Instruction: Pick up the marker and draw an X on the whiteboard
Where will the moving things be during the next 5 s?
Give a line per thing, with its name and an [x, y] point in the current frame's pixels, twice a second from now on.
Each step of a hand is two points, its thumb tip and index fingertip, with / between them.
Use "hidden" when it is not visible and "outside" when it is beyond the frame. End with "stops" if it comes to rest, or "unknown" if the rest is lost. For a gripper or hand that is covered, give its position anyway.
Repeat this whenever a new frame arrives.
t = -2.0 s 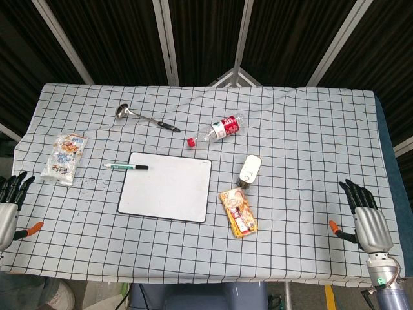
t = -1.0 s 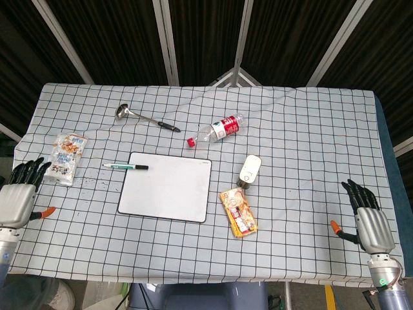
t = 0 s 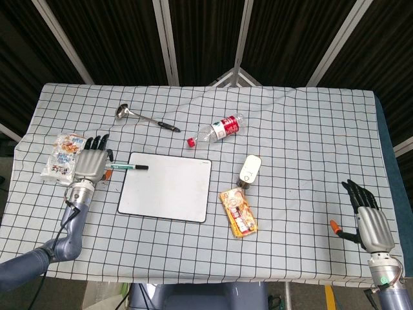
green and white marker with black cap: [126, 167] [126, 167] [127, 166] [134, 164] [155, 170] [176, 184] [183, 187] [177, 183] [161, 172] [165, 168] [176, 176]
left robot hand: [110, 171]/[112, 161] [121, 171]/[123, 162] [130, 171]/[131, 162] [139, 168]/[139, 161] [160, 174]/[159, 167] [181, 187]/[179, 181] [188, 190]/[187, 184] [181, 187]/[179, 181] [166, 175]/[165, 169] [170, 172]/[168, 165] [180, 179]/[179, 173]

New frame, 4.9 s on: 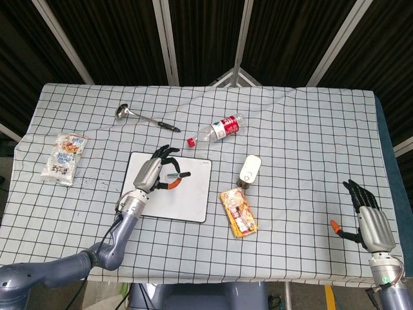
green and white marker with black cap: [176, 176] [177, 178] [172, 182] [156, 188] [146, 182] [166, 180] [176, 180] [179, 182] [178, 180] [170, 169] [137, 170]
left robot hand: [180, 179]/[179, 172] [182, 181]/[180, 174] [177, 185]/[175, 179] [161, 191]/[159, 185] [152, 185]/[150, 179] [172, 182]/[170, 176] [181, 183]/[179, 176] [184, 185]/[183, 179] [183, 184]/[182, 177] [177, 173]/[176, 167] [138, 175]/[139, 168]

